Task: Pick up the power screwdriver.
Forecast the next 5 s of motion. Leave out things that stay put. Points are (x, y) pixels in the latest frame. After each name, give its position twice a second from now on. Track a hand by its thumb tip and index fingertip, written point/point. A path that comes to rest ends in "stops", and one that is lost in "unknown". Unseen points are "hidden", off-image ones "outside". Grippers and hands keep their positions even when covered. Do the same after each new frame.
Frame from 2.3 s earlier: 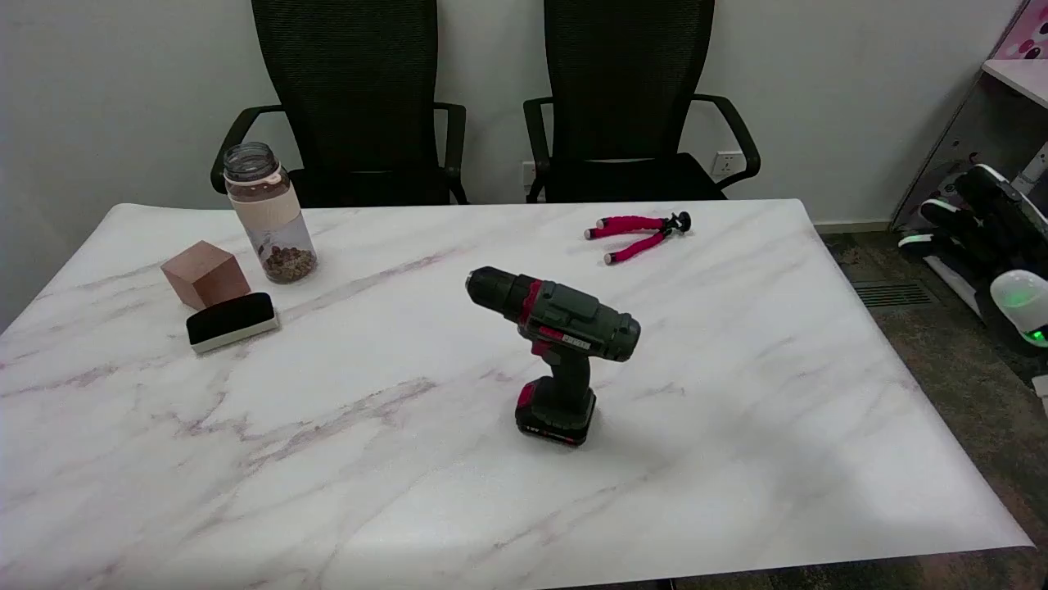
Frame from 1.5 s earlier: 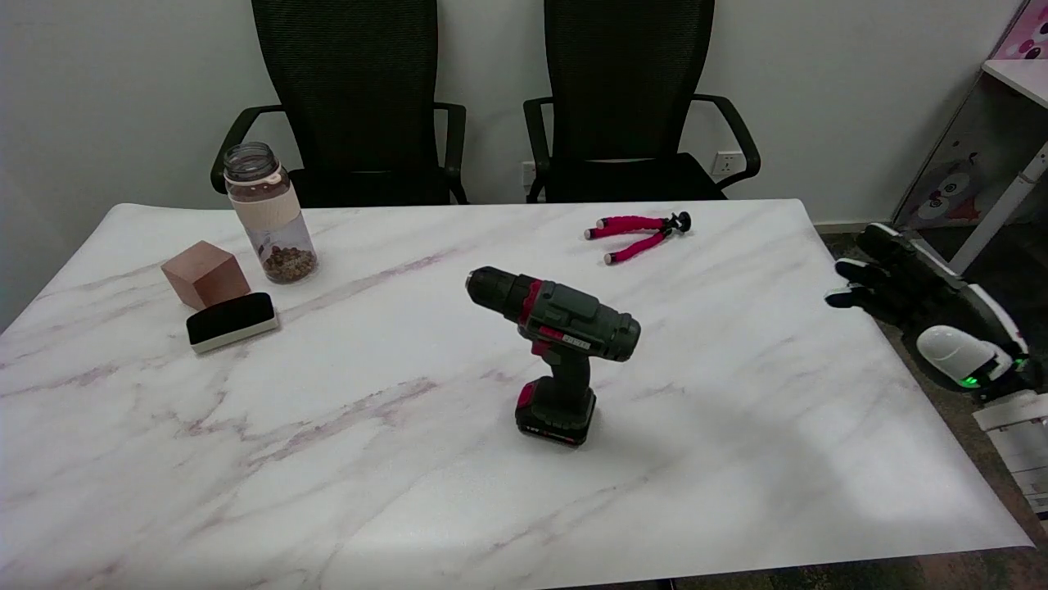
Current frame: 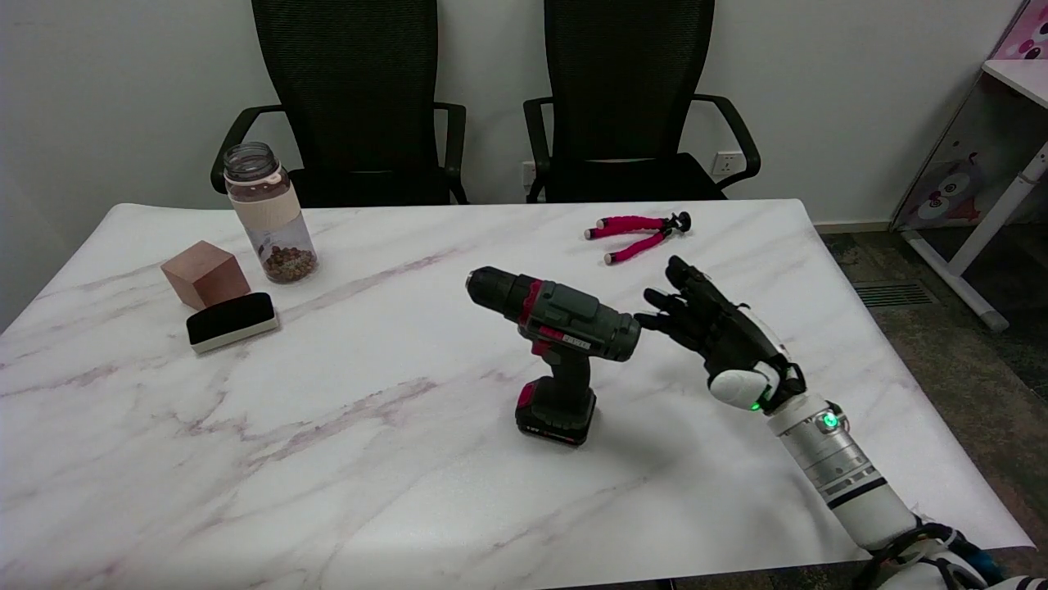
dark green and red power screwdriver: (555, 349) (555, 349) (555, 349) (555, 349) (553, 348) (551, 352) (552, 353) (555, 348) (554, 335) (550, 319) (541, 301)
five-fingered robot hand: (637, 320)/(647, 295) (627, 361)/(625, 297) (617, 402)/(603, 298) (583, 411)/(583, 304) (550, 409)/(561, 307) (528, 384)/(547, 301) (521, 364)/(540, 302) (519, 354)/(535, 311) (513, 335)/(529, 303) (506, 313)/(522, 290) (494, 290)/(512, 272)

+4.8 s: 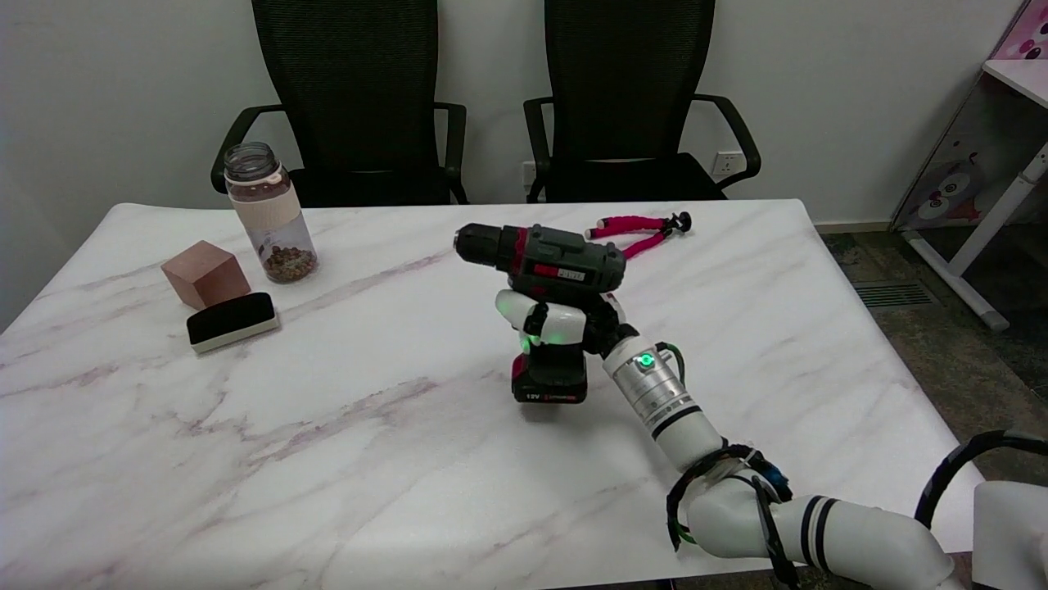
dark green and red power screwdriver: (544, 306) (537, 293) (527, 280) (523, 275) (526, 275) (532, 273) (537, 269) (539, 260) (540, 251) (539, 243) (539, 234)
five-fingered robot hand: (499, 298)/(516, 280) (486, 279)/(506, 261) (475, 265)/(496, 248) (471, 260)/(492, 244) (474, 259)/(495, 244) (482, 257)/(501, 241) (486, 251)/(506, 236) (487, 243)/(508, 227) (488, 234)/(510, 218) (489, 225)/(510, 210) (490, 216)/(511, 202)

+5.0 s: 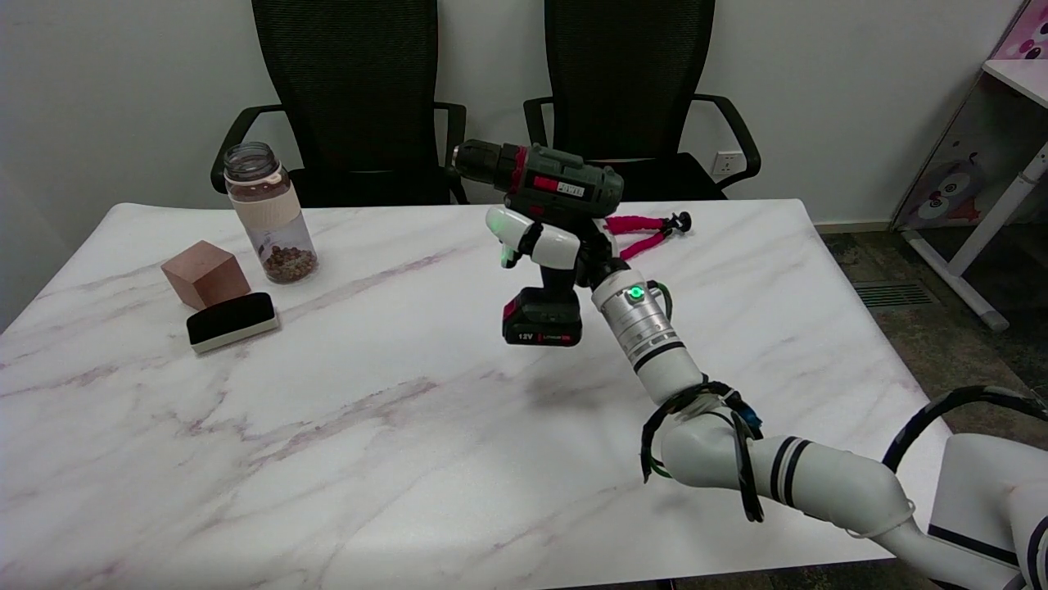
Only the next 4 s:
dark green and red power screwdriver: (539, 234) (541, 231) (541, 229) (538, 226) (533, 227) (529, 228) (524, 227) (519, 226) (515, 229)
five-fingered robot hand: (490, 216)/(511, 202) (490, 212)/(511, 198) (489, 209)/(512, 196) (487, 208)/(509, 193) (482, 208)/(505, 193) (478, 208)/(501, 193) (473, 207)/(496, 193) (466, 205)/(489, 192) (462, 207)/(485, 194)

